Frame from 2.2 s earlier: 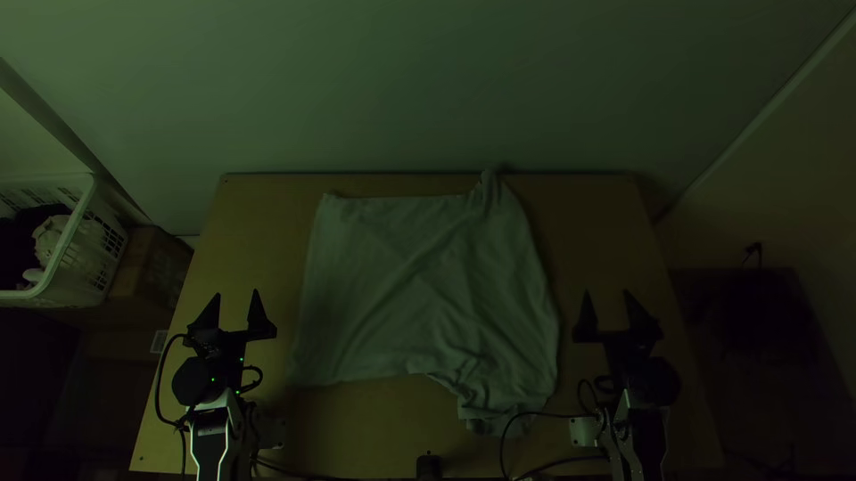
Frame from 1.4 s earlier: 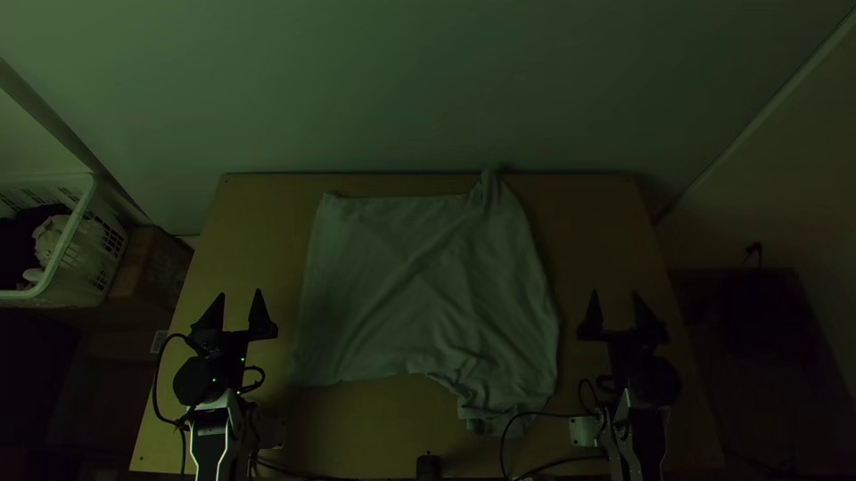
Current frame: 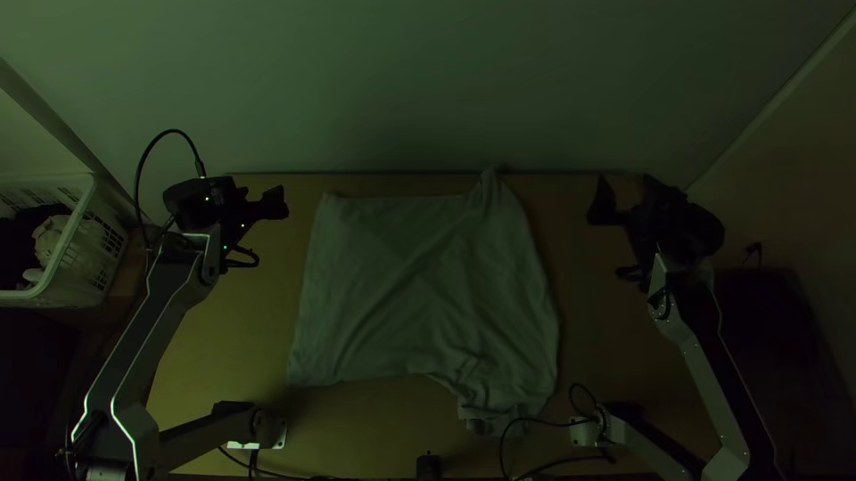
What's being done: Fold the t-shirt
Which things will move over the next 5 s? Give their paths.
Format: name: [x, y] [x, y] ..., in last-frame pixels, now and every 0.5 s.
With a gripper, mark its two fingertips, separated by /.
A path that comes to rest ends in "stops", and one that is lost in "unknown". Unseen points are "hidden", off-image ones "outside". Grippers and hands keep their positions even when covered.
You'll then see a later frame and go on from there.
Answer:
robot's left gripper: [245, 187]/[286, 186] [269, 177]/[305, 175] [291, 182]/[324, 180] [306, 192]/[337, 191] [309, 199]/[339, 198] [310, 199]/[339, 198] [308, 196]/[338, 195] [302, 191]/[333, 190] [295, 201]/[326, 199] [290, 211]/[323, 209] [291, 231]/[324, 229]
robot's right gripper: [595, 173]/[643, 172] [561, 161]/[600, 164] [532, 174]/[565, 180] [530, 177]/[563, 184] [526, 190]/[557, 198] [513, 203]/[543, 209] [500, 202]/[530, 208] [509, 201]/[538, 208] [522, 197]/[552, 205] [525, 214]/[557, 220] [523, 238]/[557, 242]

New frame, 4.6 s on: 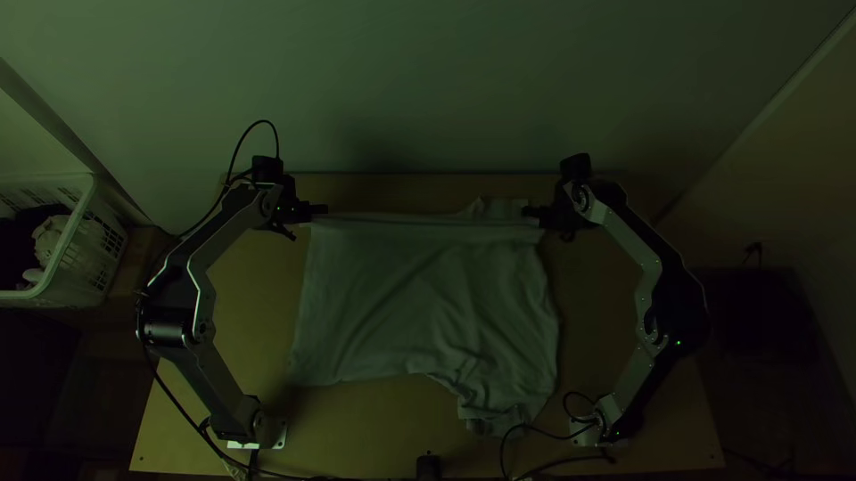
robot's left gripper: [291, 215]/[324, 213] [291, 237]/[324, 235] [291, 260]/[324, 259] [291, 261]/[323, 259] [284, 257]/[318, 255] [268, 264]/[305, 263] [261, 308]/[299, 307] [260, 342]/[298, 342] [262, 345]/[300, 345] [266, 371]/[303, 372] [265, 378]/[303, 383]
robot's right gripper: [525, 220]/[557, 226] [524, 242]/[558, 246] [526, 267]/[560, 271] [527, 275]/[560, 278] [538, 274]/[573, 278] [556, 296]/[595, 301] [541, 352]/[581, 356] [530, 383]/[569, 386] [523, 390]/[559, 390] [521, 387]/[556, 385] [520, 386]/[556, 384]

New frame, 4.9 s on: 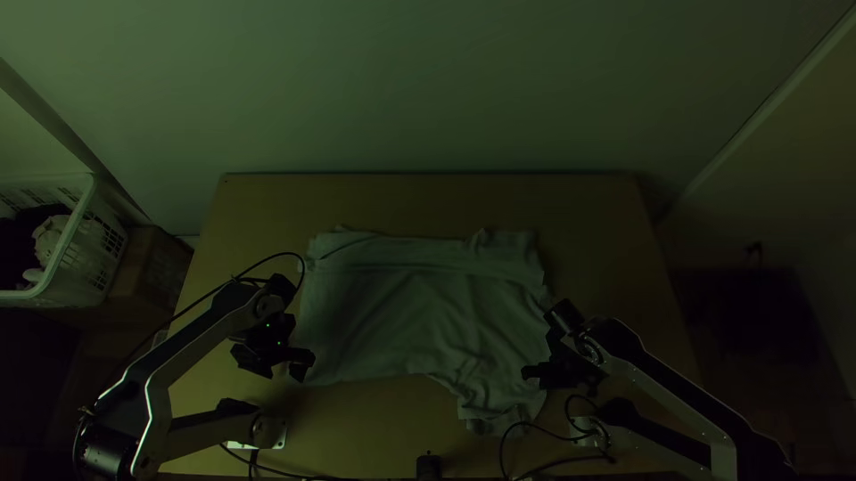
light grey t-shirt: [432, 317] [432, 315] [432, 314] [432, 311] [433, 299] [433, 285] [433, 277] [433, 270] stops
robot's left gripper: [265, 377]/[303, 382] [272, 377]/[308, 386] [265, 366]/[300, 372] [263, 350]/[298, 355] [282, 312]/[282, 312] [284, 275]/[284, 275] [292, 247]/[292, 247] [305, 238]/[305, 238] [291, 233]/[322, 231] [291, 231]/[319, 224] [286, 246]/[308, 235]
robot's right gripper: [520, 386]/[556, 384] [518, 379]/[553, 377] [528, 361]/[564, 361] [535, 358]/[570, 356] [531, 329]/[567, 328] [526, 300]/[562, 300] [530, 267]/[565, 272] [526, 246]/[559, 252] [522, 246]/[553, 253] [529, 233]/[561, 241] [539, 209]/[572, 220]

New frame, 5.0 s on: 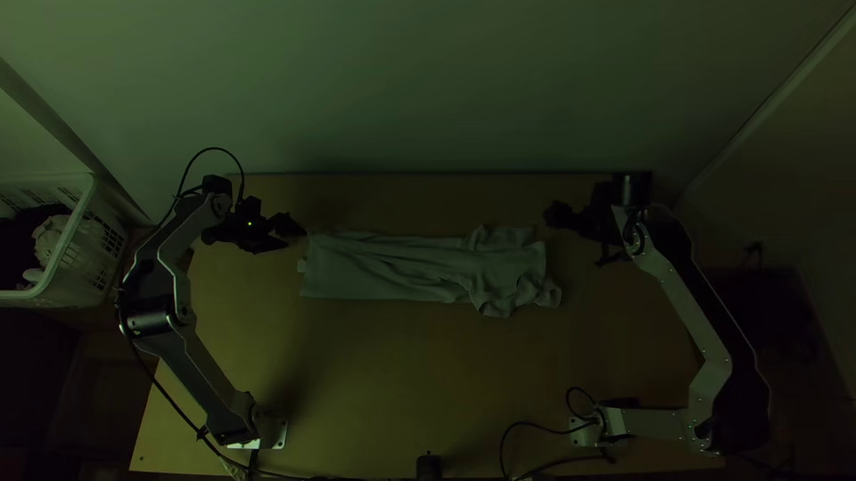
light grey t-shirt: [433, 269] [434, 269] [435, 269] [436, 269] [366, 269] [330, 269] [351, 262] [375, 263] [392, 265] [397, 265] [399, 265]
robot's left gripper: [286, 246]/[308, 235] [297, 258]/[317, 248] [329, 259]/[350, 253] [329, 260]/[354, 256] [257, 269]/[286, 261] [215, 256]/[252, 252] [261, 218]/[302, 224] [328, 219]/[366, 228] [379, 232]/[414, 244] [422, 238]/[456, 250] [396, 214]/[432, 223]
robot's right gripper: [539, 209]/[572, 220] [554, 178]/[585, 193] [556, 177]/[588, 192] [557, 179]/[589, 193] [556, 183]/[587, 197] [559, 184]/[592, 197] [568, 183]/[601, 198] [574, 189]/[607, 204] [572, 199]/[605, 213] [572, 212]/[604, 225] [567, 205]/[600, 216]

